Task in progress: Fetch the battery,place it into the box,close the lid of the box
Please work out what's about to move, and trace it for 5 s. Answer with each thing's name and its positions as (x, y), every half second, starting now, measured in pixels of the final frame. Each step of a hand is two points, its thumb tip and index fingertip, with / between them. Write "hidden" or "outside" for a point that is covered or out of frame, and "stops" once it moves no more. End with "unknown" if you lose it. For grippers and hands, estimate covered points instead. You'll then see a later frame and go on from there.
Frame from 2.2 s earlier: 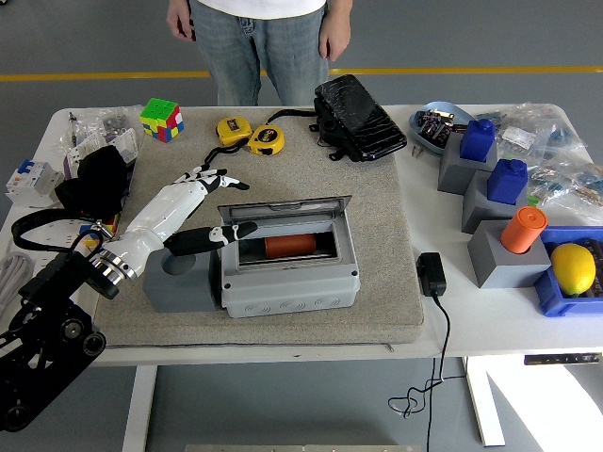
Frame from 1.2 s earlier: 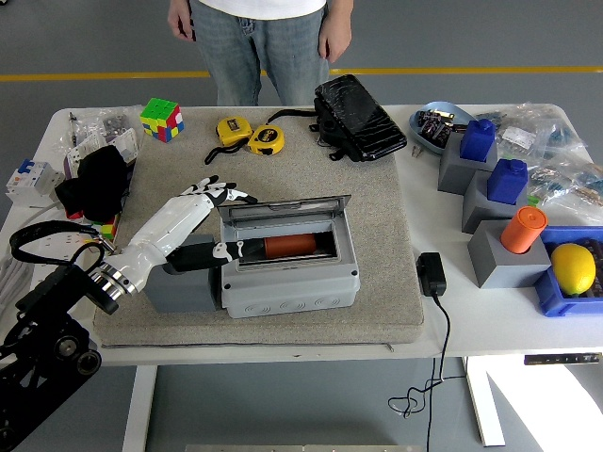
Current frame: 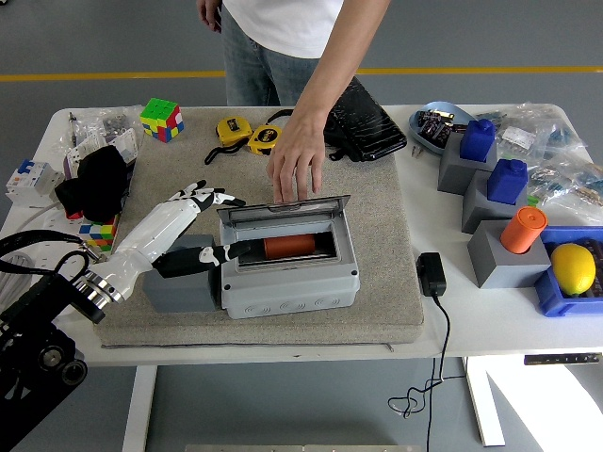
tinted transparent box lid: (285, 210) (285, 214) (286, 221) (287, 241) (287, 238) (287, 233) stops
black and white robot hand: (250, 246)/(244, 203) (237, 255)/(234, 212) (228, 267)/(225, 226) (224, 267)/(220, 228) (209, 204)/(198, 160) (189, 150)/(168, 96) (164, 122)/(135, 69) (102, 97)/(86, 60) (7, 74)/(30, 63) (5, 83)/(36, 77) (7, 84)/(37, 79)
human hand on the left: (214, 27)/(213, 31) (233, 36)/(231, 39) (236, 37)/(233, 40) (236, 35)/(233, 39) (237, 23)/(235, 26) (237, 6)/(236, 9) outside outside outside outside outside
human hand on the right: (269, 177)/(279, 203) (270, 172)/(279, 206) (272, 173)/(278, 207) (275, 177)/(282, 208) (290, 191)/(287, 237) (269, 156)/(250, 205) (152, 74)/(145, 85) (61, 39)/(57, 50) outside outside outside

